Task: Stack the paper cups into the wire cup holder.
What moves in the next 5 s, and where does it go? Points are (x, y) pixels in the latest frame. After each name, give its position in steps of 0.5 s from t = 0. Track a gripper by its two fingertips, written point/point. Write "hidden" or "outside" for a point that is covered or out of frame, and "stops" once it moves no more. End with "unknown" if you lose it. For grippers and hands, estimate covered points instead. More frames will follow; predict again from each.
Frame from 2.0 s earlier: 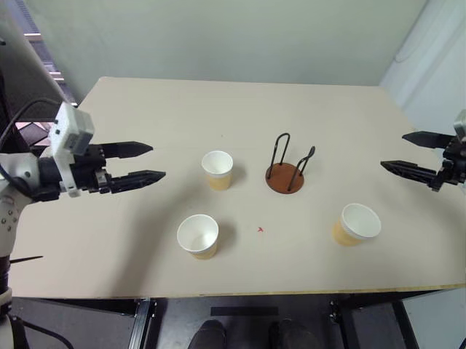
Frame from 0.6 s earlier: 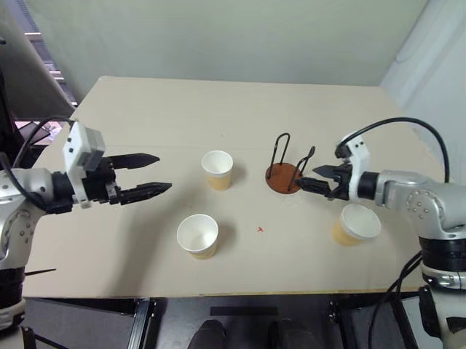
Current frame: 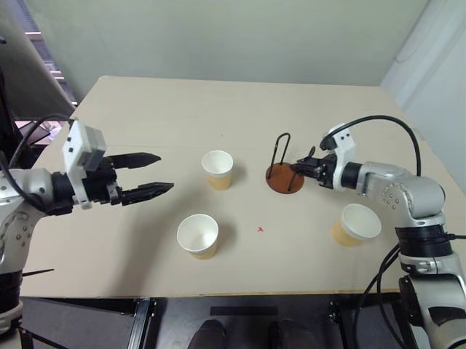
wire cup holder with wooden base: (287, 167) (282, 184) (267, 227) (265, 228) (271, 229) (268, 228) stops
tan paper cup: (357, 225) (358, 226) (354, 225) hidden (359, 227) (354, 224) (351, 224) (350, 222) (303, 156) (285, 190) (264, 220)
left gripper: (162, 158)/(174, 185) (164, 159)/(175, 187) (194, 195)/(195, 229) (197, 196)/(197, 230) (205, 196)/(202, 230) (213, 200)/(211, 236) (210, 195)/(211, 231) (207, 193)/(208, 228) (204, 192)/(206, 228) (200, 193)/(203, 229) (198, 194)/(202, 230)
right gripper: (296, 161)/(289, 167) (291, 180)/(289, 182) (279, 218)/(278, 224) (280, 221)/(280, 236) (342, 190)/(341, 213) (347, 220)/(347, 241) (347, 229)/(345, 238) (354, 225)/(349, 233) (328, 158)/(315, 172) (300, 192)/(293, 204) (286, 195)/(293, 217)

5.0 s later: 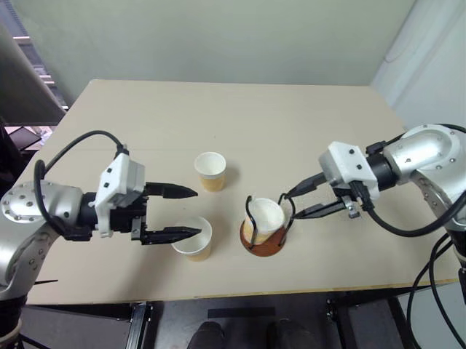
wire cup holder with wooden base: (265, 228) (269, 228) (264, 227) (263, 227) (267, 227) (269, 226) (268, 225) (267, 224) (269, 225) (272, 225) (275, 225)
tan paper cup: (264, 220) (273, 220) (267, 220) (266, 220) (270, 219) (273, 219) (273, 218) (274, 217) (276, 218) (278, 218) (282, 218)
tan paper cup: (192, 238) (197, 238) (187, 239) (182, 242) (222, 213) (272, 188) (272, 196) (271, 204) (278, 212) (280, 212) (284, 212)
tan paper cup: (210, 172) (216, 171) (209, 172) (208, 172) (212, 171) (216, 171) (218, 170) (221, 170) stops
left gripper: (198, 194)/(202, 230) (186, 196)/(186, 229) (187, 208)/(184, 232) (187, 217)/(187, 226) (229, 188)/(230, 195) (281, 160)/(281, 167) (284, 174)/(283, 180) (288, 188)/(285, 192) (293, 158)/(274, 186) (228, 123)/(228, 149) (224, 150)/(225, 172)
right gripper: (286, 195)/(293, 217) (346, 166)/(347, 208) (360, 162)/(363, 216) (362, 160)/(362, 216) (359, 159)/(357, 212) (357, 160)/(352, 210) (363, 165)/(355, 214) (369, 170)/(358, 218) (367, 170)/(355, 218) (361, 167)/(349, 214) (362, 169)/(348, 216)

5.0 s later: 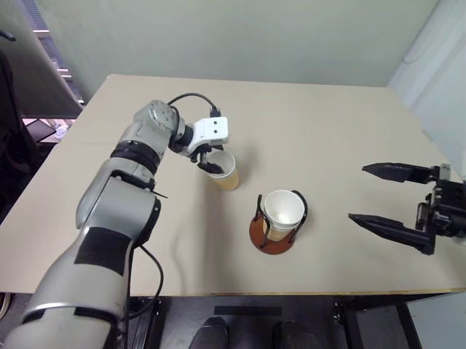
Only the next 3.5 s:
tan paper cup: (223, 170) (225, 172) (240, 172) (269, 183) (268, 190) (272, 194) (280, 197) (286, 204)
left gripper: (224, 150)/(224, 172) (227, 152)/(230, 164) (245, 153)/(247, 161) (285, 169)/(273, 168) (285, 178)/(277, 179) (291, 184)/(283, 185) (313, 166)/(287, 193) (330, 146)/(305, 178)
right gripper: (362, 169)/(348, 215) (366, 172)/(351, 218) (369, 169)/(353, 215) (371, 170)/(354, 216) (370, 174)/(352, 219) (368, 180)/(349, 225) (371, 177)/(351, 222) (371, 174)/(351, 219)

